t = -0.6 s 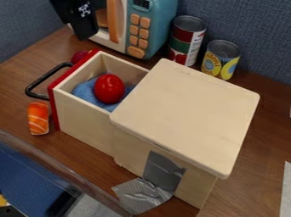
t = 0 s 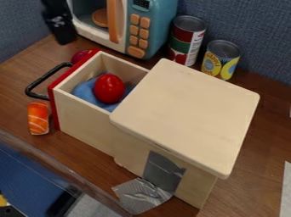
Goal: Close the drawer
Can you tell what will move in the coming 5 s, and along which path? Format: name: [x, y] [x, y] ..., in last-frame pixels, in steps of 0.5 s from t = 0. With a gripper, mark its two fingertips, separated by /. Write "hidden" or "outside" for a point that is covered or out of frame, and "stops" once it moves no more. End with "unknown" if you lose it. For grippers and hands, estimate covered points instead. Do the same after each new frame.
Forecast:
wooden drawer with red front and black handle: [95, 101] [95, 101] [95, 101] [95, 101] [95, 101] [97, 102] [107, 107] [117, 112] [130, 117] [142, 122] [155, 127]
toy salmon sushi: [39, 118] [39, 118] [39, 118] [39, 118] [39, 118] [39, 119] [40, 125] [42, 131] [47, 133] [51, 136] [52, 137]
red ball: [109, 89] [109, 89] [109, 89] [109, 89] [109, 89] [111, 90] [121, 94] [129, 97] hidden hidden hidden
blue cloth: [104, 94] [104, 94] [104, 94] [104, 94] [104, 94] [106, 95] [115, 100] [123, 103] hidden hidden hidden
black robot gripper: [65, 43]/[72, 33] [47, 48]/[58, 34] [30, 53]/[44, 35] [16, 60]/[34, 40] [18, 76]/[38, 56] [22, 91]/[43, 71] [34, 103]/[55, 82] [45, 112]/[66, 92] [57, 116]/[78, 94] [69, 120]/[90, 97] [81, 124]/[100, 100]

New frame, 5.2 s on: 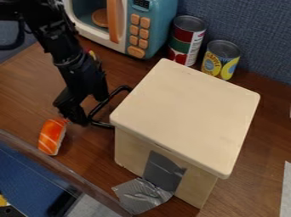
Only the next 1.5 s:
black robot gripper: [84, 125]/[103, 100] [80, 116]/[99, 93] [44, 87]/[54, 69] [11, 61]/[17, 49]

